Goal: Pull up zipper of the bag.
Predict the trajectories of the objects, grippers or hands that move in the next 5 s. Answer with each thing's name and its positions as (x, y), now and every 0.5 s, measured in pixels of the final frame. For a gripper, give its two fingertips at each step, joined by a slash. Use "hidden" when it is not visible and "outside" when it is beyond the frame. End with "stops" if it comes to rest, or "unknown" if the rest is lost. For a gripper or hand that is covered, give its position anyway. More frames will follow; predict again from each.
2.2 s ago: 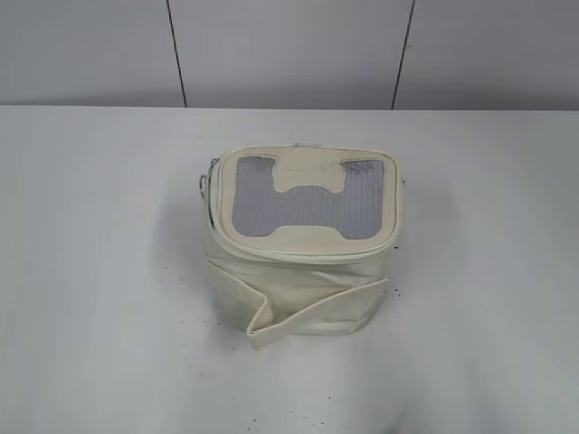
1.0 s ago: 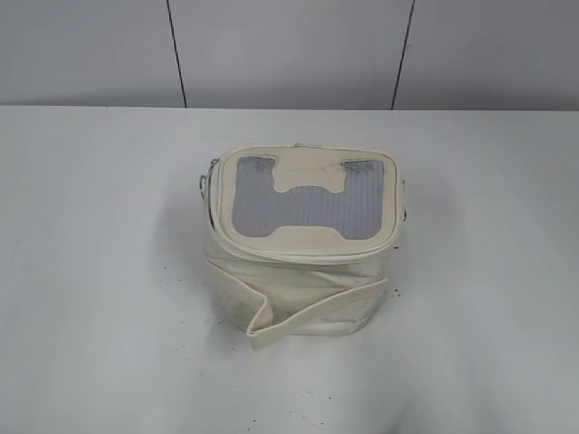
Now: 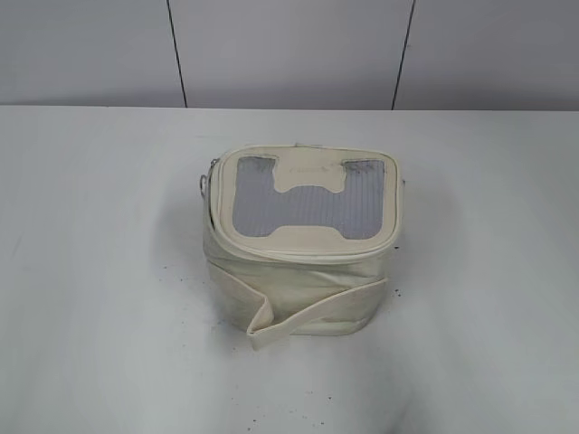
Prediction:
robot's left gripper: outside outside (47, 111)/(64, 115) (128, 156)/(143, 164) (132, 172)/(149, 183) (153, 169)/(172, 188) (155, 167)/(173, 187) (139, 162)/(157, 190) (182, 139)/(196, 182) (192, 149)/(201, 185) (198, 181)/(198, 181)
robot's right gripper: outside outside (479, 63)/(516, 32) (347, 68)/(364, 44) (267, 140)/(281, 119) (261, 150)/(274, 132) (261, 161)/(267, 153) (263, 159)/(264, 158) stops

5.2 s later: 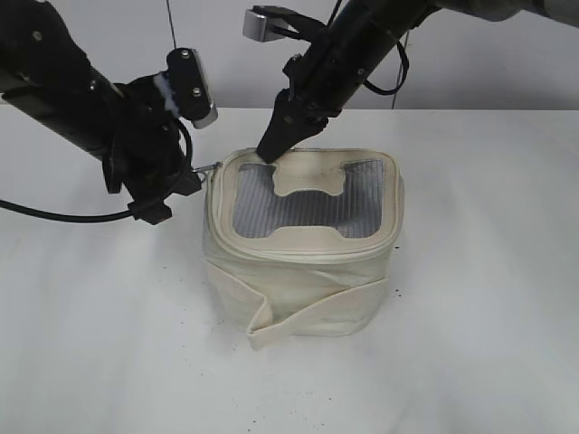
cream fabric bag with mesh lid: (302, 241) (306, 239) (310, 238) (318, 236) (324, 233) stops
metal zipper pull with ring: (201, 174) (230, 207) (258, 240) (299, 263) hidden hidden hidden hidden (345, 268) stops
robot's left gripper: (195, 186)/(195, 186) (180, 217)/(180, 217) (184, 271)/(184, 271) (294, 296)/(294, 297) (311, 285)/(311, 285) (322, 275)/(322, 275) (380, 282)/(380, 282) (332, 217)/(357, 229) (240, 99)/(277, 104) (280, 70)/(311, 77) (338, 117)/(364, 122)
robot's right gripper: (264, 158)/(265, 157) (268, 148)/(269, 147) (270, 147)/(271, 146) (268, 148)/(269, 147) (271, 148)/(272, 147) (272, 147)/(273, 146) (273, 147)/(274, 146) (266, 143)/(279, 137) (326, 99)/(349, 90) (425, 69)/(453, 65) (467, 140)/(496, 135)

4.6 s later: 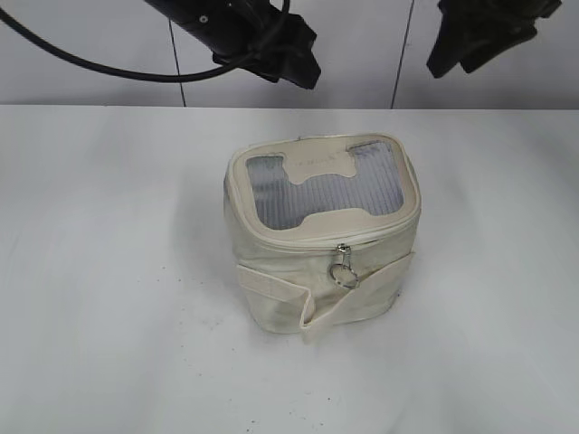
metal zipper pull with ring: (344, 269) (344, 269) (344, 271) (343, 278) (343, 278) (343, 280) (343, 282) (340, 284) (336, 285) stops
metal zipper pull with ring: hidden hidden hidden hidden hidden (424, 181) (435, 191) hidden hidden hidden (359, 286)
robot's left gripper: (287, 73)/(318, 80) (341, 121)/(366, 126) (354, 144)/(368, 148) (358, 154)/(360, 155) (357, 154)/(359, 154) (358, 153)/(360, 154) (360, 153)/(362, 154) (360, 153)/(362, 153) (365, 155)/(367, 156) (363, 156)/(365, 156) (356, 142)/(364, 144)
robot's right gripper: (435, 74)/(463, 71) (470, 154)/(498, 149) (445, 215)/(467, 202) (410, 215)/(429, 202) (389, 199)/(396, 195) (414, 195)/(414, 195) (442, 199)/(442, 199) (467, 243)/(467, 243) (428, 293)/(428, 293) (340, 298)/(340, 298) (355, 275)/(408, 251)

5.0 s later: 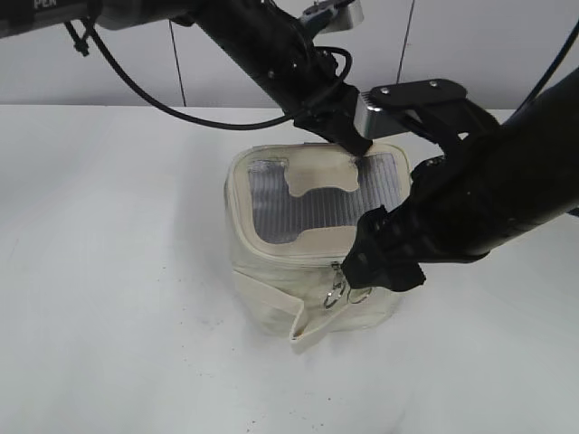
robot's left gripper: (358, 147)/(365, 148) (288, 88)/(305, 96) outside outside outside stops
robot's right gripper: (349, 280)/(399, 257) (465, 224)/(526, 213) outside outside outside stops

